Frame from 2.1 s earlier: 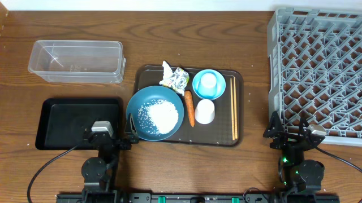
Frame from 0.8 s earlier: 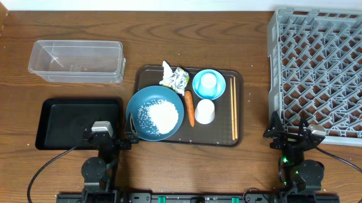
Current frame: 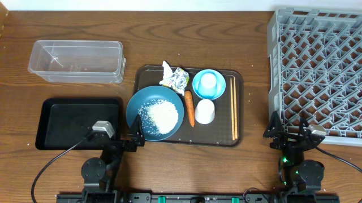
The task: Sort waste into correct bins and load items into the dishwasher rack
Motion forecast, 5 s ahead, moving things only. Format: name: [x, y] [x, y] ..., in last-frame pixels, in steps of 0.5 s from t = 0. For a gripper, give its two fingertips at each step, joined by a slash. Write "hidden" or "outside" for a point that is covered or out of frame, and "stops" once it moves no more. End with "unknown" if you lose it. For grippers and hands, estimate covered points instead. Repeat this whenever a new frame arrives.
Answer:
robot's left gripper: [114, 115]/[139, 116] [124, 119]/[144, 119] [130, 113]/[156, 111] [156, 113]/[183, 117] [167, 113]/[194, 122] [165, 117]/[190, 126] [165, 115]/[187, 123] [167, 117]/[183, 123] [173, 119]/[187, 125] [173, 118]/[185, 123] [174, 118]/[184, 122]

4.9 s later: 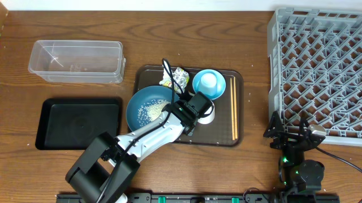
large dark blue plate: [155, 113] [155, 113] [154, 113] [154, 110] [154, 107] [153, 103] [130, 99] [113, 96] [97, 102] [90, 103] [83, 107]
white rice: [161, 117] [161, 117] [161, 117] [160, 113] [160, 109] [160, 105] [138, 99] hidden [103, 116] [93, 116] [85, 123]
robot's left gripper: [174, 118]/[184, 122] [174, 119]/[183, 123] [175, 120]/[181, 123] [178, 121]/[179, 121] [180, 117]/[180, 117] [180, 111]/[180, 111] [158, 101]/[159, 101] [140, 93]/[140, 93] [122, 88]/[123, 88] [107, 86]/[107, 86] [90, 91]/[90, 90]

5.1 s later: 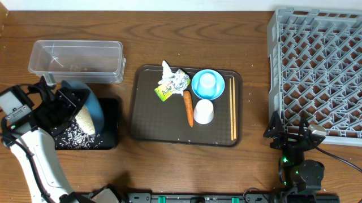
large dark blue plate: [81, 108] [74, 105] [72, 107] [61, 112] [61, 112] [75, 105] [126, 106] [145, 106] [157, 108] stops
white rice: [83, 124] [79, 130] [81, 129] stops
robot's left gripper: [88, 91]/[88, 90] [72, 90]/[72, 89] [62, 94]/[62, 93] [48, 101]/[48, 100] [47, 101]/[47, 101] [71, 93]/[71, 93] [143, 103]/[144, 103] [177, 109]/[178, 109] [180, 109]/[181, 110] [176, 114]/[181, 115] [137, 95]/[156, 92]

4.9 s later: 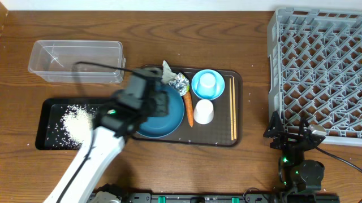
pale pink cup: [204, 112] [204, 112] [204, 112] [204, 112] [204, 112] [204, 112] [204, 112] [215, 104] [229, 95] [243, 85] [342, 71]
robot's left gripper: [155, 98]/[169, 99] [87, 107]/[112, 91] [85, 111]/[110, 92] stops
robot's right gripper: [276, 112]/[302, 118] [278, 111]/[304, 118] [275, 109]/[291, 110] [265, 98]/[286, 98] [209, 87]/[235, 82] [190, 103]/[216, 96] [191, 109]/[217, 103] [194, 108]/[211, 104] [197, 107]/[212, 104] [249, 75]/[268, 78] [355, 64]/outside

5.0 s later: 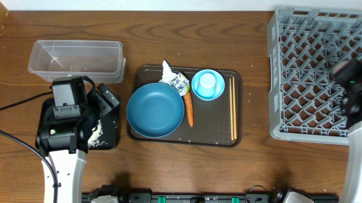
pale pink cup: [342, 71] [339, 89] [337, 92] stops
light blue cup: [207, 83] [207, 83] [207, 83] [207, 83] hidden hidden hidden [224, 64] [245, 64] [281, 64] [316, 64]
robot's right gripper: [355, 64]/outside [350, 69]/outside [337, 62]/[357, 78] [247, 55]/[272, 58] [196, 78]/[222, 71] [195, 82]/[219, 75] [197, 82]/[214, 78] [202, 71]/[217, 68] [312, 26]/[332, 32] [350, 45]/outside [324, 49]/[341, 56]

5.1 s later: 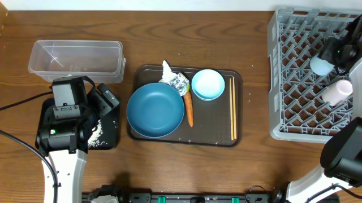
robot's right gripper: [325, 50]/[341, 57] [324, 51]/[346, 60] [323, 50]/[346, 60] [317, 48]/[318, 48] [319, 56]/[319, 56] [320, 62]/[320, 62] [324, 64]/[324, 64] [285, 39]/[300, 43] [206, 62]/[230, 55] [194, 92]/[212, 80] [199, 102]/[213, 91]

